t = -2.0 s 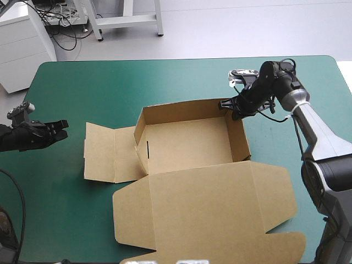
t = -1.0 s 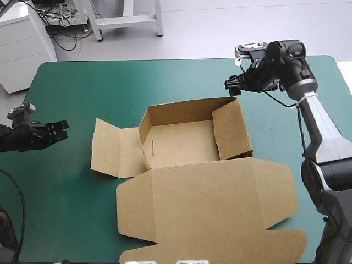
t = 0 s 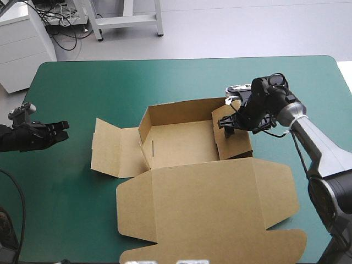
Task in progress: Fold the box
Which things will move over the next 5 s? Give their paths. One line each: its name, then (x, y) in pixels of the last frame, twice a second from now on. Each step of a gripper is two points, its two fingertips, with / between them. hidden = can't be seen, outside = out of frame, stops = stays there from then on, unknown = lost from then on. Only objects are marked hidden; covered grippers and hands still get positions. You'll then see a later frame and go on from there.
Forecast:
brown cardboard box: (202, 182) (202, 183) (204, 172) (190, 160) (188, 160) (186, 160) (196, 159) (206, 158) (209, 157) (208, 157) (202, 157)
left gripper: (67, 134)/(68, 137) (68, 134)/(68, 137) (65, 132)/(65, 135) (65, 132)/(66, 136) (74, 132)/(75, 135) (83, 131)/(84, 134) (113, 128)/(113, 131) (135, 117)/(135, 121) (137, 111)/(138, 115) (136, 105)/(137, 109) (143, 114)/(144, 118)
right gripper: (227, 137)/(254, 134) (238, 138)/(245, 137) (245, 119)/(250, 118) (247, 107)/(251, 107) (244, 107)/(248, 106) (241, 106)/(245, 106) (241, 104)/(245, 104) (243, 103)/(247, 102) (245, 103)/(248, 102) (245, 102)/(249, 102) (234, 103)/(237, 102)

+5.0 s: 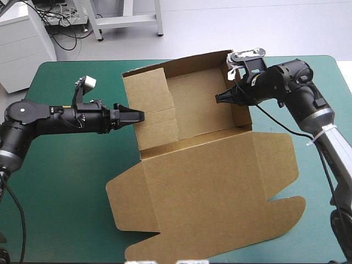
brown cardboard box: (202, 157) (197, 156) (197, 156) (200, 156) (195, 162) (196, 174) (195, 178) stops
left gripper: (144, 114)/(144, 118) (149, 114)/(145, 120) (146, 116)/(139, 122) (137, 116)/(134, 119) (142, 112)/(139, 114) (149, 122)/(146, 124) (151, 128)/(147, 128) (153, 124)/(144, 124) (155, 101)/(139, 102) (130, 72)/(115, 73) (80, 74)/(61, 80)
right gripper: (233, 103)/(237, 102) (230, 103)/(234, 103) (230, 105)/(234, 104) (234, 105)/(237, 104) (235, 109)/(239, 109) (235, 122)/(239, 122) (232, 129)/(238, 128) (223, 128)/(239, 126) (215, 120)/(242, 117) (219, 94)/(247, 92) (222, 109)/(249, 106)

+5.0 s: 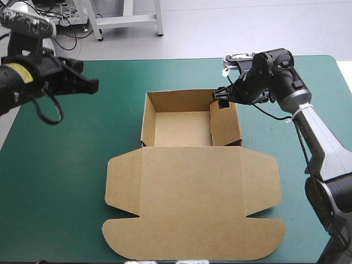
brown cardboard box: (193, 178) (193, 178) (193, 178) (206, 163) (249, 152) (298, 143) (316, 140) stops
left gripper: (81, 67)/(62, 73) (58, 161)/(42, 166) (56, 198)/(49, 199) (57, 202)/(52, 201) (56, 201)/(51, 200) (55, 200)/(49, 199) (54, 200)/(48, 199) (57, 202)/(51, 201) (62, 197)/(57, 196) (65, 204)/(60, 202) (67, 210)/(62, 208)
right gripper: (222, 108)/(249, 106) (221, 120)/(248, 118) (223, 128)/(243, 125) (239, 110)/(246, 109) outside outside outside (330, 109)/(350, 115) (279, 142)/(294, 139) (280, 173)/(289, 170) (285, 195)/(290, 193)

